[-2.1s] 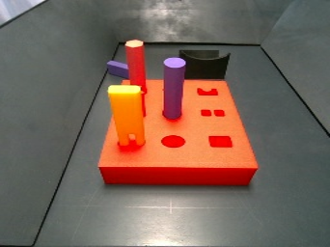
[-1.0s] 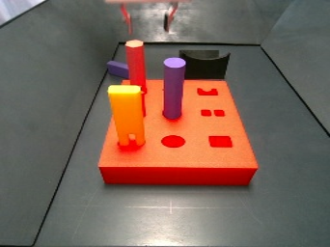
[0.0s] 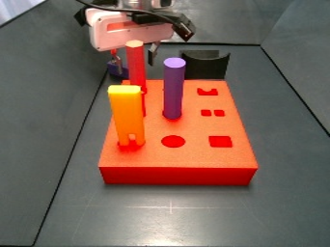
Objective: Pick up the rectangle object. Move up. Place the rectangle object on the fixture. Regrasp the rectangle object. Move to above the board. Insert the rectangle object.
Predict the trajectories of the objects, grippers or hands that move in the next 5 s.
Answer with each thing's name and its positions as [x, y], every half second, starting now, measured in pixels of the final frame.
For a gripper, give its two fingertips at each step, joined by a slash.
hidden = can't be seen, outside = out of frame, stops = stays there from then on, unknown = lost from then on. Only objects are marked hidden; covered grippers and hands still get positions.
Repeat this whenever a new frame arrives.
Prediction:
purple rectangular block: [125, 71] [125, 71] [129, 68] [132, 66] [132, 61] [131, 49] [130, 34] [128, 15] [134, 2] [156, 0] [167, 0]
gripper: [150, 66]/[123, 73] [149, 74]/[123, 81] [141, 77]/[129, 80] [143, 75]/[131, 79] [144, 74]/[132, 77] [144, 58]/[132, 61] [144, 44]/[131, 46] [142, 22]/[128, 24] [147, 5]/[131, 7] outside/[151, 1] outside

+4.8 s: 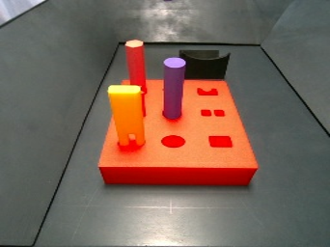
purple rectangular block: [167, 0] hidden [193, 2] [200, 7] [201, 21] [203, 35] [204, 47] [204, 51] stops
gripper: outside outside [204, 6]/[188, 7] [214, 6]/[198, 7] [219, 7]/[202, 7] [214, 31]/[199, 31] [213, 53]/[200, 53] [214, 54]/[200, 54] [227, 42]/[194, 42] [232, 15]/[197, 16] [239, 1]/outside

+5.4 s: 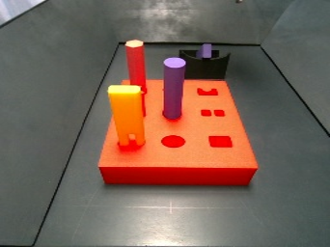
purple rectangular block: [204, 54] [204, 54] [204, 54] [204, 54] [204, 54] [204, 54] [204, 54] [204, 54] hidden [203, 31] [203, 9]
gripper: [238, 2]/outside [236, 2]/outside [234, 1]/outside outside outside [227, 2]/[192, 0] [220, 30]/[188, 29] [217, 50]/[188, 50] [209, 57]/[196, 57] [210, 36]/[196, 36] [211, 10]/[196, 9]

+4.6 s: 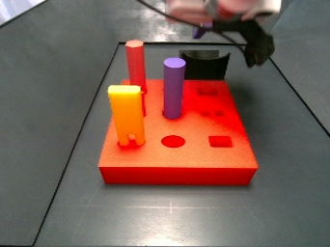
purple rectangular block: [203, 27] [203, 5] hidden hidden hidden hidden hidden hidden [179, 0] [184, 2] [203, 12]
gripper: [210, 32]/[196, 31] [212, 4]/[196, 3] outside outside outside outside outside outside outside outside outside

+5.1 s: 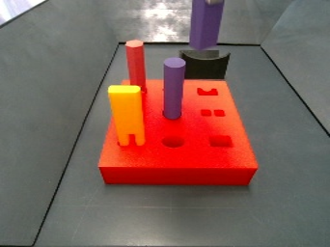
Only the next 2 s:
purple rectangular block: [207, 14] [214, 38] [232, 89] [232, 110] [222, 114]
gripper: [219, 3]/outside [219, 43]/[206, 32] [233, 98]/[224, 83] [239, 125]/[230, 107] [220, 127]/[216, 109]

